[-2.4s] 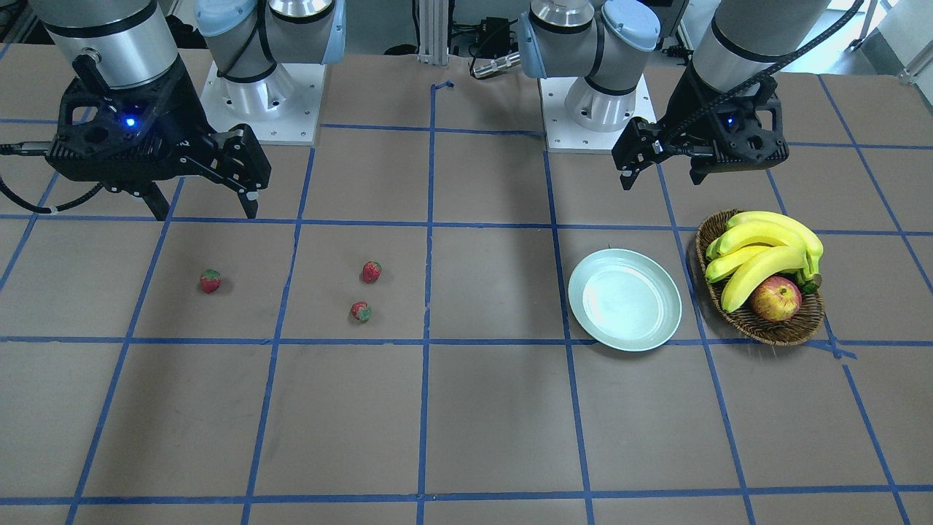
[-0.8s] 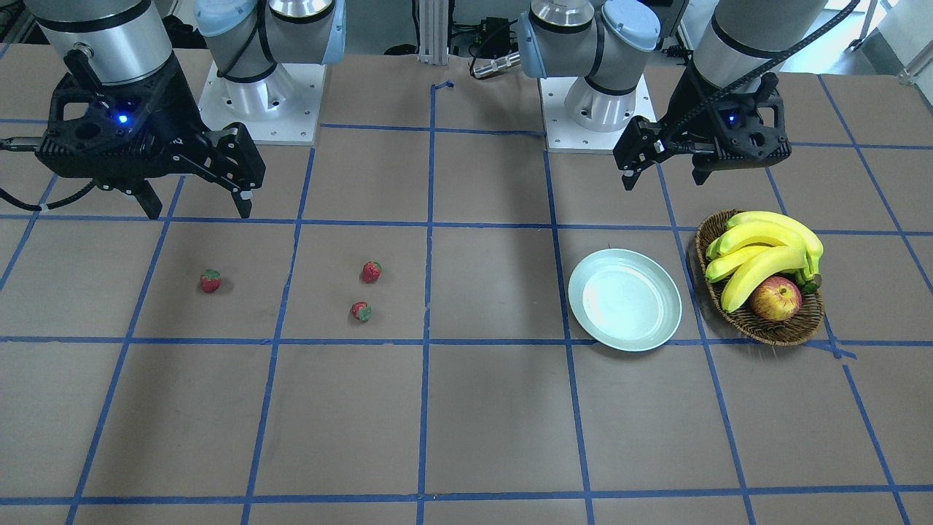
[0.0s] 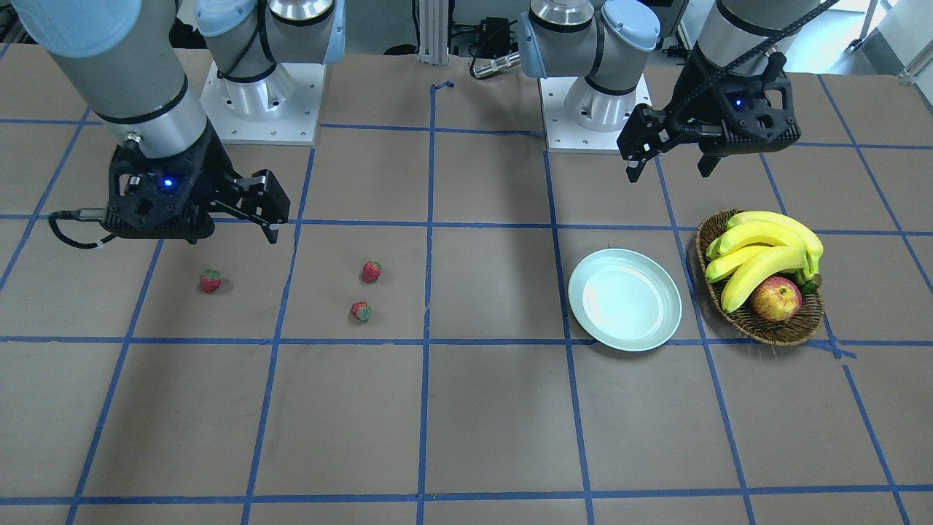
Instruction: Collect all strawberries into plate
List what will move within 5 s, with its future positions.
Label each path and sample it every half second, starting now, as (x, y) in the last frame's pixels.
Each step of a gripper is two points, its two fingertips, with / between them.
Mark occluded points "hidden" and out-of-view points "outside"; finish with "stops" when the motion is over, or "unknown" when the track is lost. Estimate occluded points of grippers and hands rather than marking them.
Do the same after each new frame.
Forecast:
red strawberry: (370, 271) (370, 271) (370, 271) (370, 271) hidden hidden hidden hidden hidden (548, 267) (548, 267)
robot's right gripper: (273, 238)/(200, 238) (317, 263)/(256, 263) (315, 272)/(259, 272) (364, 277)/(314, 275) (387, 269)/(342, 266) (388, 274)/(352, 272) (392, 278)/(375, 277) (470, 276)/(452, 276) (522, 280)/(505, 280) (521, 271)/(473, 271) (435, 297)/(382, 291)

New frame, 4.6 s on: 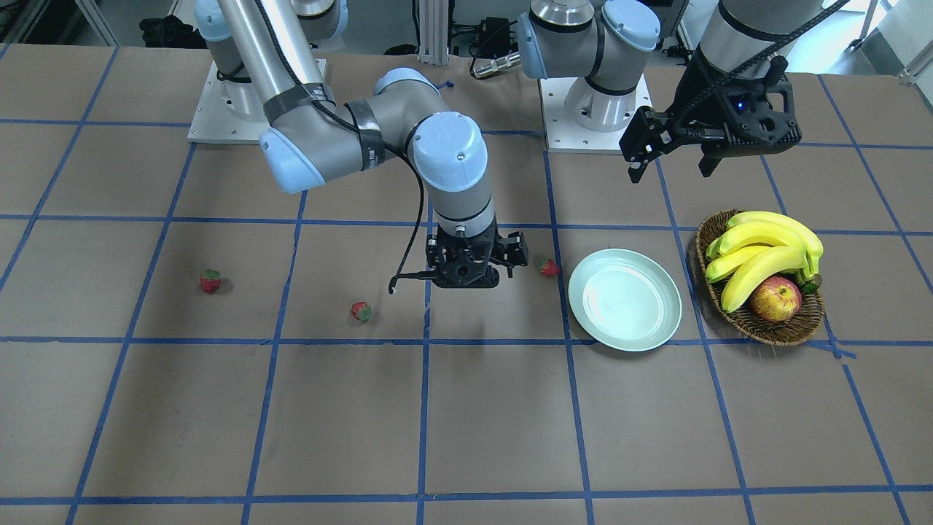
red strawberry: (360, 311) (360, 311) (360, 311) hidden hidden hidden hidden (481, 258) (471, 264) stops
robot's left gripper: (700, 177)/(636, 183) (669, 187)/(610, 191) (589, 208)/(541, 223) (562, 206)/(530, 239) (556, 226)/(533, 265) (559, 238)/(541, 276) (556, 241)/(540, 275) (546, 256)/(541, 265) (543, 262)/(543, 262) (552, 251)/(540, 276) (562, 241)/(543, 281)
robot's right gripper: (509, 273)/(458, 274) (418, 301)/(365, 294) (374, 306)/(327, 297) (385, 306)/(350, 300) (377, 310)/(347, 305) (374, 312)/(356, 309) (443, 292)/(426, 291) (490, 258)/(473, 258) (486, 254)/(466, 254) (443, 272)/(394, 267) (305, 288)/(251, 281)

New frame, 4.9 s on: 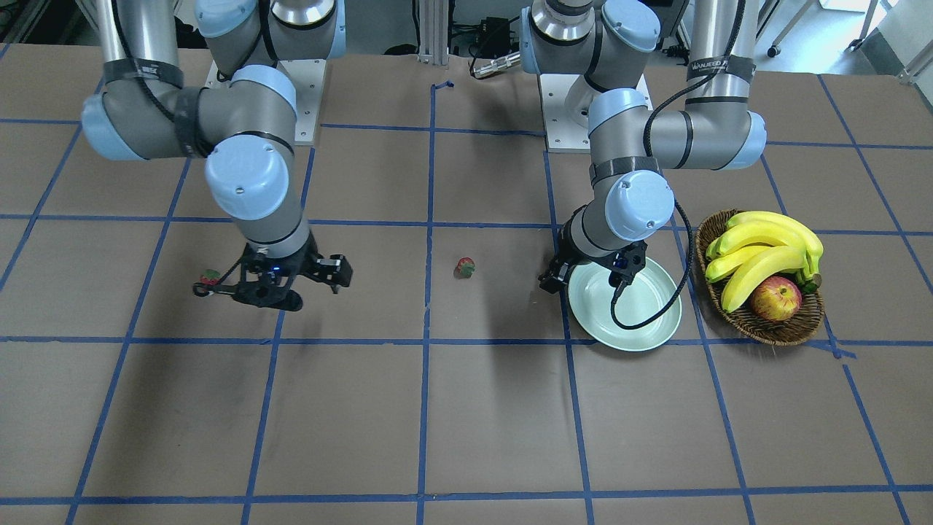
red strawberry: hidden hidden (554, 268) (555, 268) (555, 267) hidden hidden hidden hidden (630, 298) hidden
red strawberry: (210, 280) (210, 280) (215, 281) (228, 284) (242, 287) (304, 288) (376, 289) (448, 290) (471, 284) (480, 275) (484, 271)
robot's left gripper: (561, 241)/(543, 282) (563, 240)/(544, 280) (571, 241)/(554, 280) (569, 242)/(553, 279) (566, 246)/(553, 276) (561, 255)/(554, 270) (558, 258)/(551, 273) (594, 272)/(586, 286) (627, 280)/(618, 294) (635, 271)/(612, 306) (581, 274)/(545, 304)
robot's right gripper: (338, 288)/(285, 280) (243, 284)/(192, 282) (238, 276)/(192, 277) (224, 277)/(202, 277) (246, 281)/(227, 281) (376, 279)/(359, 277) (466, 276)/(451, 273) (480, 273)/(465, 270) (485, 273)/(448, 266) (417, 272)/(364, 265) (360, 214)/(291, 209)

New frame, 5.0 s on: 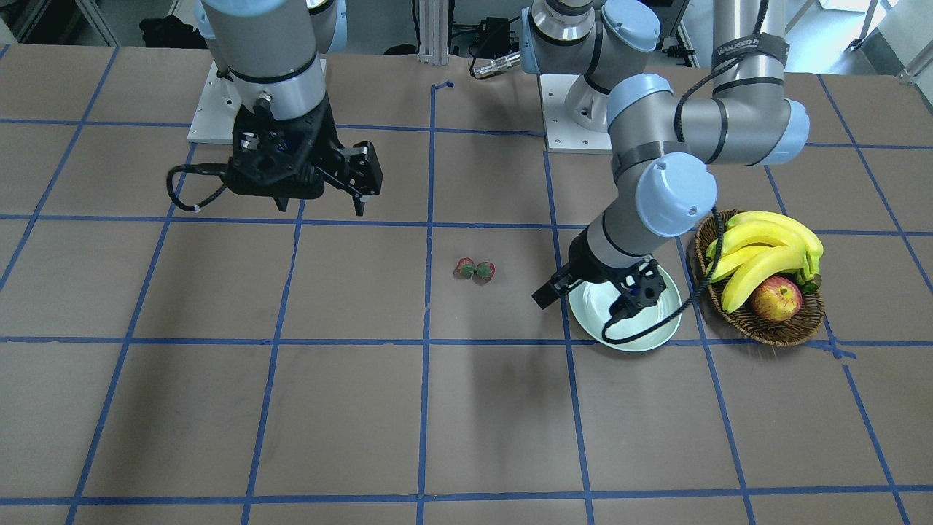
red strawberry: (465, 267) (465, 267) (465, 267) (465, 267) hidden hidden hidden hidden (608, 325) (603, 324) (596, 322)
red strawberry: (484, 271) hidden hidden hidden hidden hidden hidden hidden (633, 335) stops
robot's left gripper: (579, 274)/(543, 304) (522, 264)/(477, 282) (496, 267)/(450, 273) (494, 267)/(448, 270) (484, 269)/(455, 271) (487, 275)/(457, 277) (555, 301)/(523, 304) (637, 316)/(608, 319) (649, 309)/(612, 313) (676, 287)/(627, 293) (716, 245)/(657, 251)
robot's right gripper: (359, 212)/(289, 208) (264, 173)/(180, 180) (239, 173)/(153, 176) (232, 176)/(149, 170) (242, 179)/(160, 174) stops

